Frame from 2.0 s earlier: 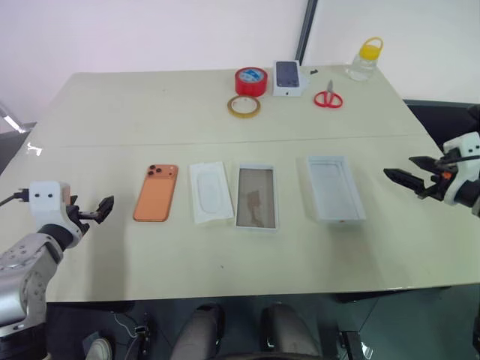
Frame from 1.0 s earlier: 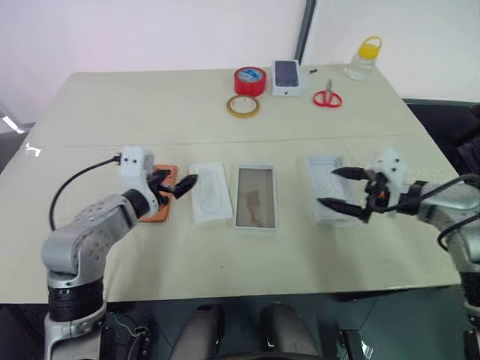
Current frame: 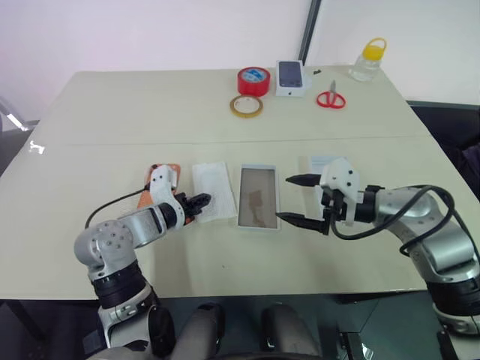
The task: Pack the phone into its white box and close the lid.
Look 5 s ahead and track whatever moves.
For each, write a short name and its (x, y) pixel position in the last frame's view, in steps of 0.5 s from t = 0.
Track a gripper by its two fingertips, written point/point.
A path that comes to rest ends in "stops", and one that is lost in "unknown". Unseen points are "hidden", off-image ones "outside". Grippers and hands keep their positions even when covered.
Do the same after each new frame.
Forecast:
white insert tray: (214, 191) (208, 182) (198, 169) (195, 158) (209, 167) (229, 187) (227, 185) (230, 187) stops
white box base with brown interior: (259, 197) (258, 197) (256, 196) (238, 190) (233, 189) stops
left gripper: (211, 196)/(201, 208) (197, 189)/(195, 198) (187, 176)/(183, 185) (183, 165)/(178, 174) (197, 175)/(193, 184) (218, 191)/(216, 201) (230, 185)/(213, 203) (212, 196)/(194, 202) (197, 217)/(179, 208) (189, 229)/(170, 212) (190, 223)/(170, 208)
right gripper: (275, 214)/(286, 179) (263, 221)/(272, 190) (246, 227)/(255, 199) (223, 223)/(233, 198) (239, 220)/(241, 197) (259, 209)/(263, 187) (257, 209)/(263, 187) (245, 196)/(247, 180) (235, 184)/(233, 174) (229, 181)/(226, 174) (229, 198)/(230, 191)

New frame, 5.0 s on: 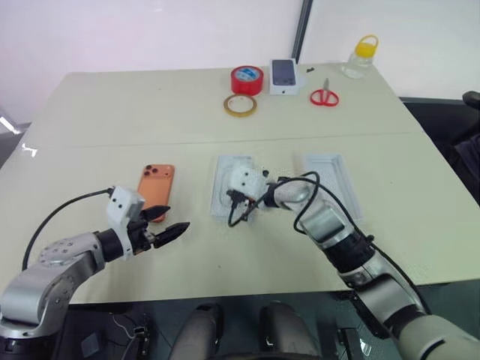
orange phone: (153, 193) (153, 193) (153, 193) (149, 194) (176, 193) (179, 193) (179, 193) (184, 189) (226, 178) (236, 188) (239, 190)
white insert tray: (232, 187) (238, 193) (238, 193) (235, 193) (237, 193) (237, 193) (237, 193) (239, 193) stops
white box base with brown interior: (232, 188) (238, 194) (238, 194) (235, 194) (237, 194) (237, 194) (237, 194) (239, 194) stops
left gripper: (190, 223)/(170, 208) (188, 222)/(169, 207) (146, 184)/(129, 196) (150, 187)/(131, 203) (182, 188)/(158, 204) (188, 188)/(168, 205) (186, 193)/(172, 207) (185, 192)/(178, 201) (228, 182)/(221, 190) (239, 191)/(230, 199) (249, 186)/(230, 201)
right gripper: (229, 198)/(230, 191) (232, 212)/(233, 208) (207, 195)/(208, 191) (179, 208)/(180, 203) (189, 207)/(191, 202) (194, 208)/(196, 203) (194, 208)/(196, 203) (199, 196)/(201, 192) (252, 168)/(253, 165) (263, 169)/(264, 166) (271, 183)/(272, 181)

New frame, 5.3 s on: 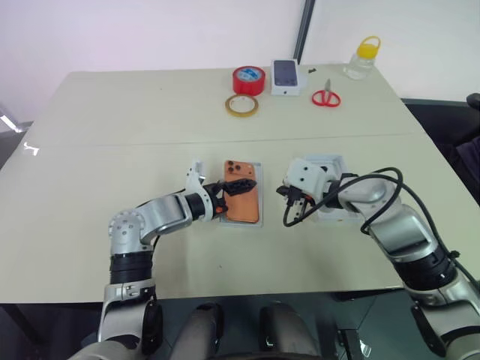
orange phone: (241, 191) (241, 192) (242, 192) (242, 193) (246, 193) (251, 194) (277, 206) (284, 212) stops
white insert tray: (242, 193) (242, 193) (242, 193) (242, 193) (246, 193) (251, 194) (277, 206) (284, 212) stops
white box base with brown interior: (242, 194) (242, 194) (242, 194) (242, 194) (246, 195) (251, 196) (277, 207) (284, 214) stops
left gripper: (256, 183)/(230, 202) (248, 190)/(226, 202) (237, 185)/(216, 196) (215, 173)/(195, 184) (223, 188)/(211, 195) (231, 204)/(228, 205) (255, 215)/(252, 217) (266, 226)/(263, 227) (264, 226)/(261, 227) (260, 223)/(257, 224) (251, 222)/(247, 223)
right gripper: (276, 191)/(277, 189) (275, 190)/(277, 187) (275, 189)/(277, 187) (275, 189)/(277, 187) (273, 199)/(274, 196) (270, 209)/(271, 205) (296, 223)/(298, 219) (305, 225)/(307, 221) (308, 224)/(313, 210) (311, 224)/(319, 197) (314, 206)/(324, 190)

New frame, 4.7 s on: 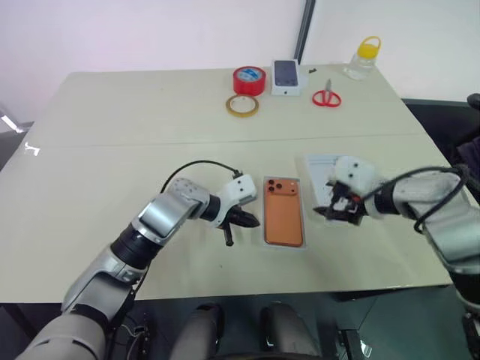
white box lid with orange phone picture: (334, 188) (335, 187) (336, 187) (290, 191) (244, 194) (259, 200) (266, 199) (269, 200) (272, 200) (277, 201) (284, 201)
left gripper: (260, 224)/(257, 225) (244, 221)/(241, 222) (231, 219)/(228, 220) (223, 196)/(220, 197) (215, 173)/(212, 174) (254, 195)/(251, 196) (270, 197)/(267, 199) (231, 180)/(228, 182) (246, 192)/(243, 194) (255, 197)/(252, 199) (260, 200)/(257, 202)
right gripper: (313, 209)/(325, 184) (314, 204)/(323, 194) (317, 200)/(320, 202) (276, 196)/(282, 202) (235, 192)/(245, 203) (277, 169)/(295, 182) (312, 179)/(323, 191) (301, 188)/(305, 187) (298, 189)/(301, 187) (304, 187)/(306, 184) (306, 198)/(309, 196)

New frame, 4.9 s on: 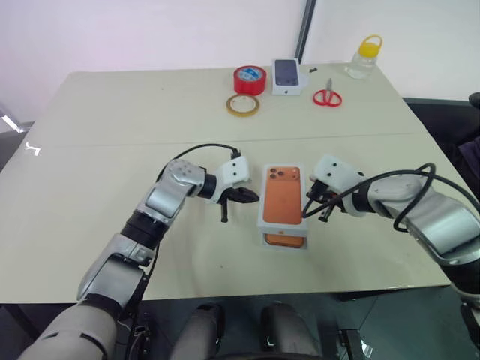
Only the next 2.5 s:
white box lid with orange phone picture: (283, 200) (285, 209) (286, 212) stops
left gripper: (260, 198)/(257, 200) (261, 209)/(258, 210) (263, 214)/(259, 215) (269, 185)/(266, 187) (277, 189)/(274, 190) (216, 156)/(214, 159)
right gripper: (306, 196)/(308, 193) (307, 206)/(310, 204) (307, 214)/(310, 211) (312, 214)/(314, 212) (297, 234)/(298, 231) (318, 184)/(320, 182)

